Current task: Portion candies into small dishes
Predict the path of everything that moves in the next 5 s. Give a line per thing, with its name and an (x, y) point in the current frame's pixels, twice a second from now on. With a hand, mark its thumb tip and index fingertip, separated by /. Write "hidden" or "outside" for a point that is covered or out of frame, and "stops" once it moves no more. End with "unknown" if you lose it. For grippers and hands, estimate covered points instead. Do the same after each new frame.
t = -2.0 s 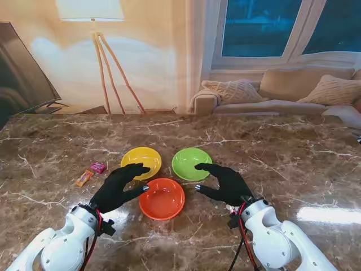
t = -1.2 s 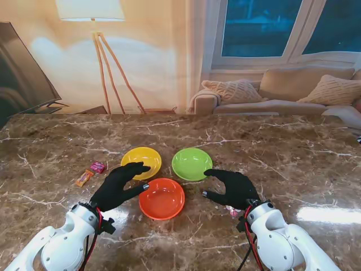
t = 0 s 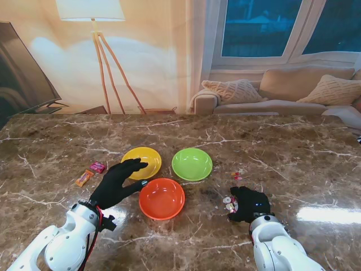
pink packet of ring candies: (231, 204) (228, 207) (222, 198) (197, 191) (171, 190) (165, 194) (165, 199) stops
right hand: (228, 216)/(231, 191) (231, 213)/(227, 199) (224, 205)/(221, 192) (199, 197)/(195, 184) (174, 197)/(170, 183) (167, 198)/(163, 185) (175, 191)/(172, 173) (208, 177)/(207, 159) (230, 176)/(230, 166) (238, 175)/(238, 168) (240, 179)/(238, 172)

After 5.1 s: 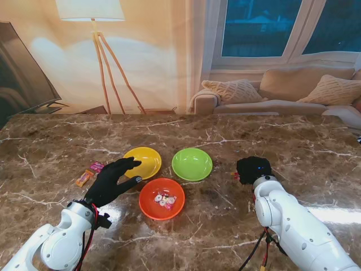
right hand: (240, 180)/(238, 172) (239, 183)/(237, 177) (237, 186)/(235, 179) (238, 187)/(235, 179) (237, 188)/(235, 181) (236, 190)/(233, 182) (239, 192)/(234, 182) (243, 190)/(238, 180) (241, 189)/(238, 180) (239, 188)/(237, 181) (238, 188)/(236, 181)

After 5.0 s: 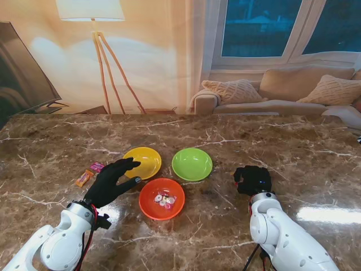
small red candy: (237, 184) (237, 185) (237, 187) (236, 190) (235, 189) (233, 185) (221, 171) (200, 165) (191, 171) stops
right hand: (238, 188)/(236, 181) (239, 189)/(236, 182) (240, 191)/(236, 185) (238, 193)/(236, 187) (237, 192)/(235, 186) (235, 188)/(233, 182) (224, 172)/(221, 167) (203, 163)/(202, 159) (203, 162)/(203, 156) (224, 164)/(223, 156) (235, 176)/(232, 166)

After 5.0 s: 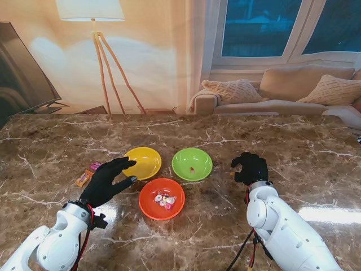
small red candy: (236, 173) (236, 173) (235, 175) (234, 175) (233, 176) (230, 176) (217, 168) (199, 163) (196, 173) (194, 173) (192, 173)
right hand: (235, 176)/(232, 166) (235, 177)/(234, 170) (235, 177)/(234, 173) (234, 177)/(233, 173) (234, 178)/(232, 174) (231, 177)/(230, 174) (219, 169)/(217, 166) (201, 161)/(199, 157) (201, 165)/(201, 157) (207, 170)/(208, 157) (212, 173)/(214, 157)

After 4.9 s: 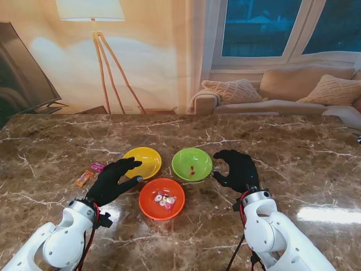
small red candy: hidden (92, 202) (92, 202) (92, 202) (92, 202) hidden hidden (102, 196) stops
left hand: (142, 178)/(142, 163) (118, 183)/(117, 171) (99, 194)/(95, 187) (95, 200)/(88, 195) (93, 205)/(90, 199) (95, 202)/(98, 198) (101, 201)/(105, 197) (101, 200)/(105, 197) (102, 198)/(105, 195) (103, 197)/(106, 194) (104, 196)/(107, 194)

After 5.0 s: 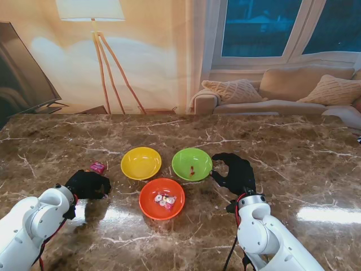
small red candy: (105, 196) (104, 197) (104, 198) (103, 186) (140, 169) (167, 159) (176, 163) (194, 162) (192, 164) (190, 165) (190, 165)
left hand: (104, 196)/(107, 194) (103, 198)/(105, 196) (102, 199)/(105, 197) (101, 187)/(104, 184) (139, 169)/(141, 166) (165, 159)/(168, 156) (176, 158)/(179, 155) (182, 158)/(185, 154) (154, 151)/(157, 146) (114, 157)/(118, 151) (92, 164)/(95, 157)
right hand: (210, 172)/(212, 158) (210, 172)/(212, 157) (211, 171)/(213, 157) (213, 170)/(215, 156) (216, 168)/(219, 154) (217, 167)/(221, 153) (218, 167)/(222, 153) (219, 167)/(222, 152) (218, 167)/(221, 153) stops

